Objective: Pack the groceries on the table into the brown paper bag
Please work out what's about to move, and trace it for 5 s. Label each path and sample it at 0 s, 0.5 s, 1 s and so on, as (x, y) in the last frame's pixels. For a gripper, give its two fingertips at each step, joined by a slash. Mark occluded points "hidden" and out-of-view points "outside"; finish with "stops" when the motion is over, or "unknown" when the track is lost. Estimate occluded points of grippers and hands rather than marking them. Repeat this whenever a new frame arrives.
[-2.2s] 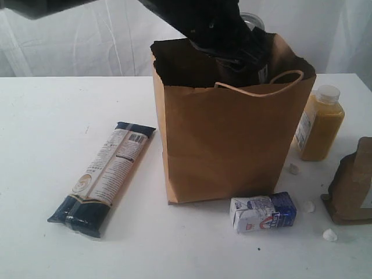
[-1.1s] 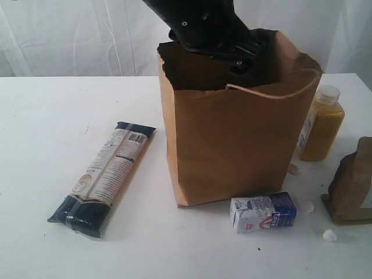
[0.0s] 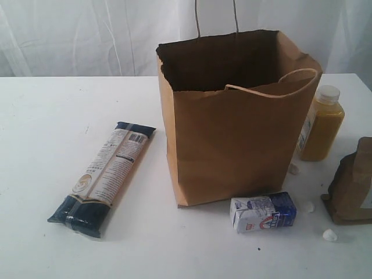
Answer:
robot's left gripper: outside (15, 32)/(17, 34) outside outside outside (22, 218)/(24, 220) outside outside stops

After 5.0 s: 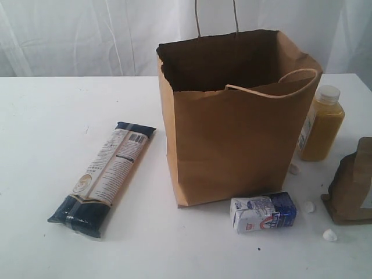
yellow bottle with white cap: (320, 124) (320, 124) (320, 124) (320, 124) (320, 124) (320, 124) (320, 124) (333, 93) (302, 44) (266, 22) (233, 47)
robot's right gripper: outside outside outside outside (325, 84)/(362, 84) (314, 95)/(350, 95) (304, 110)/(338, 112) (313, 79)/(341, 79) outside outside (221, 63)/(230, 30)

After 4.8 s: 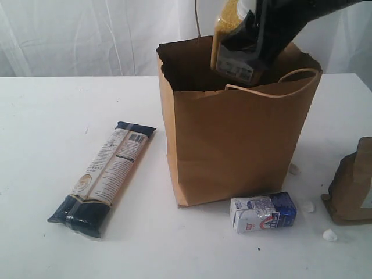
brown paper bag: (234, 116) (234, 116) (234, 116) (234, 116) (234, 117) (234, 117) (231, 122) (228, 128) (236, 148) stops
yellow bottle with white cap: (238, 40) (224, 59) (218, 61) (215, 65) (222, 90) (222, 99) hidden hidden (224, 129) stops
blue and white carton: (263, 213) (263, 213) (263, 213) (263, 213) (263, 213) (263, 213) (266, 218) (270, 224) (280, 239) stops
robot's right gripper: (227, 43)/(242, 11) (214, 78)/(220, 47) (210, 78)/(220, 46) (210, 78)/(222, 45) (216, 72)/(228, 39) (223, 82)/(235, 50) (214, 71)/(230, 46) (231, 5)/outside (230, 87)/(249, 63) (257, 87)/(275, 56) outside

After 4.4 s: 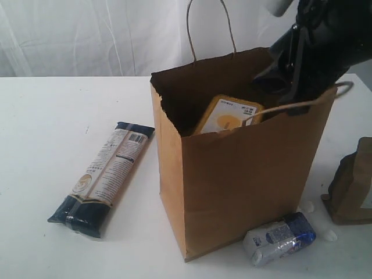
brown paper bag: (237, 145) (237, 145) (237, 145) (237, 145) (237, 145) (237, 145) (236, 144) (236, 144) (233, 139) (224, 128) (225, 128)
yellow bottle with white cap: (224, 129) (224, 129) (224, 129) (224, 129) (224, 129) (224, 129) (223, 127) (222, 125) (219, 119) (213, 106) (214, 106)
robot's right gripper: (254, 86)/(272, 56) (260, 13)/outside outside outside (315, 232)/(334, 209) outside outside outside/(224, 274) (206, 265)/(209, 257) (191, 237)/(196, 230) (184, 259)/(195, 234)

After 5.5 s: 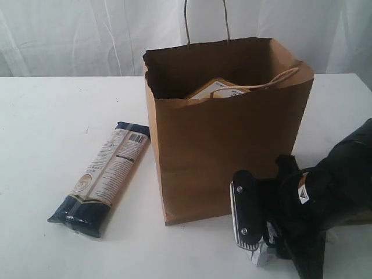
blue and white carton: (280, 239) (282, 244) (282, 249) (279, 256) (269, 205) (274, 75) (285, 22) (268, 21) hidden hidden hidden
robot's right gripper: (272, 255)/(267, 220) (271, 263)/(258, 214) (271, 271)/(258, 225) outside/(262, 249) (250, 240)/(260, 208) (253, 29)/outside outside outside (240, 41)/(271, 27) (239, 42)/(272, 27) outside

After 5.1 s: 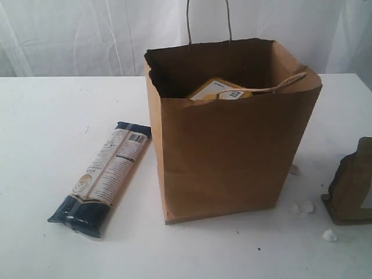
brown pouch with white square label: (359, 183) (359, 183) (359, 183) (359, 183) (359, 183) (359, 183) (361, 144) (356, 32) (284, 1) (212, 36) (234, 45)
robot's right gripper: outside outside outside outside outside outside outside outside outside (241, 12)/(245, 7) (259, 30)/(262, 25)

